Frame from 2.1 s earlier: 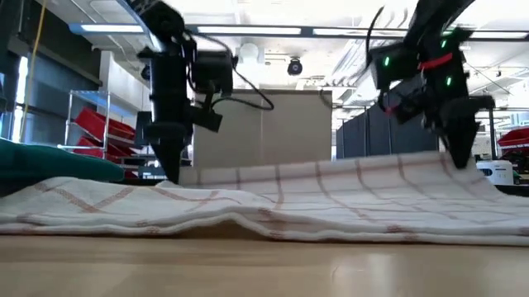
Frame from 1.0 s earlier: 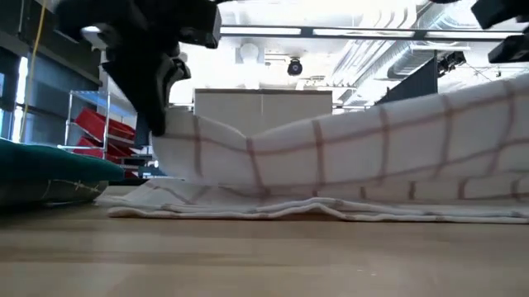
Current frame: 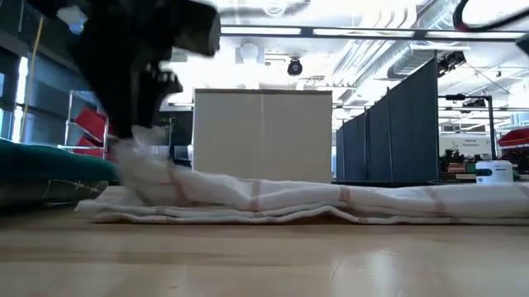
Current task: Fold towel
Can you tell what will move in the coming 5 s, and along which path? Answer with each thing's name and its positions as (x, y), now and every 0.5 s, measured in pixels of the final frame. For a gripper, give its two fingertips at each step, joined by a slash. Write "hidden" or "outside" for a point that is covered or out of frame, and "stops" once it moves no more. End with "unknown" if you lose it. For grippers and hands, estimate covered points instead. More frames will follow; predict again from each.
white towel with red checks: (314, 200) (314, 202) (314, 202) (321, 202) (341, 201) (384, 185) (351, 172) (342, 188) (339, 191) stops
left gripper: (122, 140)/(145, 132) (159, 142)/(172, 145) (98, 196)/(117, 188) (124, 195)/(137, 190) (157, 191)/(164, 190) (190, 186)/(195, 183) (212, 189)/(217, 186) (212, 189)/(217, 186) (189, 132)/(230, 132) (243, 135)/(273, 131) (301, 157)/(310, 149)
right gripper: outside outside outside outside outside (466, 102)/(472, 101) (305, 93)/(311, 95) (270, 96)/(285, 116) (310, 50)/(325, 79) (349, 24)/(362, 55) (378, 9)/(390, 39)

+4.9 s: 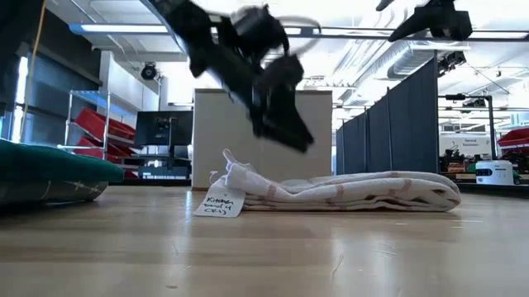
white towel with red checks: (339, 191) (338, 191) (321, 179) (234, 105) (91, 19) (17, 17) hidden (34, 131) (37, 142) (38, 142) (43, 139)
dark green towel: (48, 164) (48, 164) (48, 164) (48, 164) (48, 164) (48, 165) (50, 169) (50, 173) (50, 175) (50, 174) (55, 169)
left gripper: (303, 152)/(312, 143) (294, 178)/(301, 173) (283, 158)/(289, 156) (274, 106)/(280, 104) outside outside outside (0, 101)/(3, 93) outside outside (0, 144)/(0, 140)
right gripper: (377, 10)/(388, 40) (384, 4)/(394, 34) (389, 4)/(397, 33) (390, 17)/(399, 42) (390, 31)/(399, 50) (388, 37)/(399, 56) (389, 38)/(400, 57) (388, 39)/(398, 56) (386, 39)/(397, 56) (382, 42)/(395, 58) (380, 42)/(393, 58)

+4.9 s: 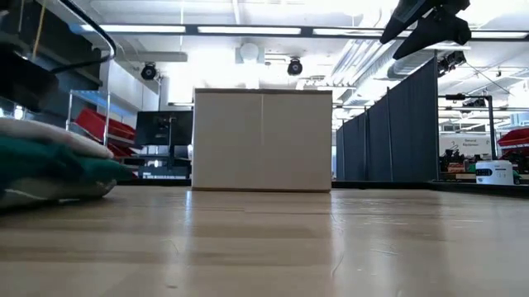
white towel with red checks: (41, 137) (50, 148) (66, 134) (131, 138) (180, 144) (164, 153) (150, 149) (141, 148) (139, 149) stops
dark green towel: (54, 165) (60, 186) (83, 183) (149, 186) (202, 190) (196, 192) (177, 191) (165, 191) stops
gray plaid towel: (55, 191) (63, 199) (95, 200) (109, 197) (119, 195) (114, 197) (101, 196) (93, 195) (93, 195) (91, 195) (86, 195)
left gripper: (0, 153)/(0, 148) (0, 111)/(0, 107) (21, 161)/(33, 158) (76, 138)/(86, 135) (109, 128)/(117, 126) (67, 159)/(73, 156) (60, 137)/(67, 134) (35, 118)/(42, 116) (53, 117)/(61, 116) (129, 109)/(136, 107) (133, 62)/(138, 61)
right gripper: (380, 42)/(393, 58) (380, 41)/(393, 57) (380, 41)/(393, 57) (345, 36)/(352, 56) (305, 50)/(307, 70) (252, 121)/(255, 125) (253, 118)/(257, 122) (243, 117)/(246, 122) (226, 122)/(230, 128) (245, 109)/(249, 115) (290, 62)/(294, 67)

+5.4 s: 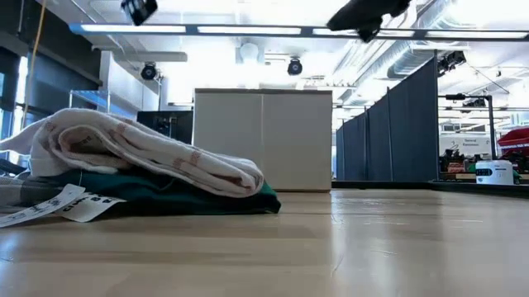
left gripper: (136, 25)/(141, 24) (136, 15)/(141, 14) (112, 6)/(117, 6) (102, 1)/(106, 2) (111, 8)/(115, 11) (105, 19)/(109, 22) (106, 27)/(110, 31) (110, 37)/(113, 42) (112, 44)/(116, 48) stops
right gripper: (326, 24)/(330, 29) (361, 4)/(365, 5) outside outside (450, 12)/(452, 16) (449, 35)/(452, 39) (449, 62)/(452, 66) (438, 69)/(441, 73) (430, 69)/(433, 74) (429, 73)/(431, 78) (429, 73)/(431, 78)

